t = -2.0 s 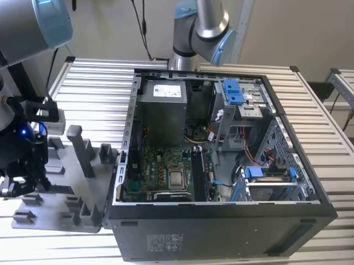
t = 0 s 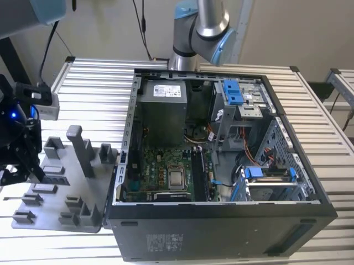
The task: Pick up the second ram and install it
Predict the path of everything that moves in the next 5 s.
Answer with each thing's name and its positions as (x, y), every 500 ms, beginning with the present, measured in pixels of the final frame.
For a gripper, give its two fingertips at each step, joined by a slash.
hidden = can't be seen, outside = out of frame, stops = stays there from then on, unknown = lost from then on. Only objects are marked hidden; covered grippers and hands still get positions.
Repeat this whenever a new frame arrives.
RAM stick: (41, 179) (39, 176) (37, 173) (36, 170) (33, 167) (31, 164) (29, 161) (26, 158) (25, 155) (23, 151) (21, 149)
black robot gripper: (35, 177)/(37, 175) (33, 174)/(35, 172) (31, 171)/(33, 169) (29, 168)/(31, 166) (27, 165)/(29, 163) (25, 162)/(27, 159) (22, 158)/(24, 156) (20, 155)/(22, 153) (18, 152)/(20, 150) (16, 148)/(18, 146) (14, 145)/(16, 143)

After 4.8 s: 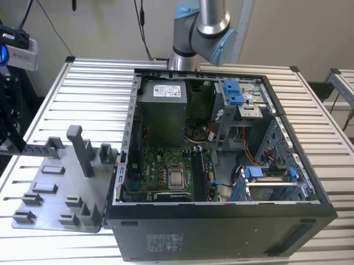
RAM stick: (22, 150) (21, 147) (19, 145) (17, 143) (15, 140) (13, 137) (11, 134) (9, 131) (9, 130) stops
black robot gripper: (15, 146)/(17, 144) (13, 144)/(16, 142) (12, 142)/(14, 139) (10, 139)/(12, 137) (8, 137)/(10, 134) (6, 133)/(8, 131) (3, 130)/(6, 128) (1, 127)/(4, 125) (1, 126)/(4, 124) stops

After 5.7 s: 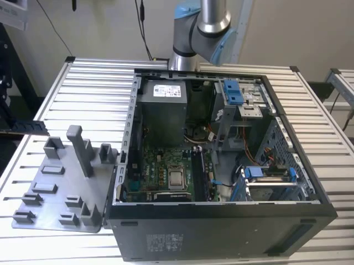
RAM stick: (10, 126) (18, 126) (26, 126) (33, 126) (42, 126) (51, 126) (60, 126) (67, 126) (74, 126) (81, 126) (88, 126)
black robot gripper: (3, 123)/(5, 120) (11, 122)/(13, 120) (18, 122)/(21, 120) (26, 122)/(28, 120) (35, 122)/(38, 120) (45, 122)/(47, 120) (53, 122)/(55, 120) (61, 122)/(63, 120) (68, 122)/(70, 119) (75, 121)/(77, 119) (82, 121)/(85, 119)

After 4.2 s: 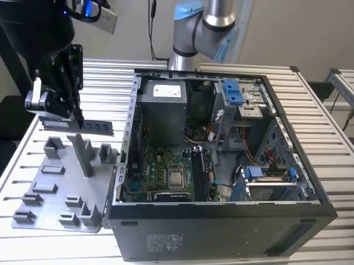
RAM stick: (77, 126) (84, 126) (91, 126) (98, 126) (104, 126) (111, 126) (117, 126) (124, 126) (131, 126) (138, 126) (144, 126)
black robot gripper: (71, 121)/(73, 119) (78, 121)/(80, 119) (85, 121)/(88, 119) (92, 121)/(94, 119) (99, 121)/(101, 119) (106, 121)/(108, 119) (113, 121)/(115, 119) (121, 121)/(122, 119) (128, 121)/(129, 119) (135, 121)/(136, 119) (142, 121)/(143, 119)

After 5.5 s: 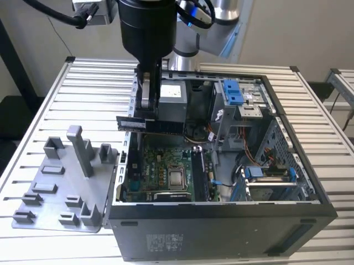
RAM stick: (150, 126) (158, 126) (165, 126) (173, 125) (180, 125) (187, 126) (194, 126) (200, 126) (204, 126) stops
black robot gripper: (149, 121)/(149, 119) (158, 121)/(158, 119) (166, 121)/(167, 119) (175, 121)/(175, 119) (183, 121)/(183, 119) (191, 121)/(191, 119) (199, 121)/(198, 119) (205, 121)/(205, 119) (210, 121)/(209, 119) stops

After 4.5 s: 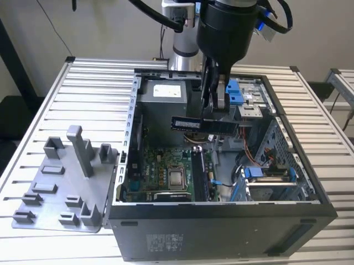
RAM stick: (205, 126) (205, 126) (205, 126) (206, 126) (206, 127) (207, 127) (207, 127) (207, 126) (207, 124) (207, 123) (208, 118)
black robot gripper: (210, 121)/(210, 119) (211, 121)/(210, 119) (211, 122)/(210, 119) (211, 122)/(211, 120) (212, 122)/(211, 120) (213, 123)/(212, 121) (213, 123)/(212, 121) (213, 122)/(212, 119) (213, 120)/(212, 118) (213, 119)/(212, 117) (213, 114)/(212, 112)

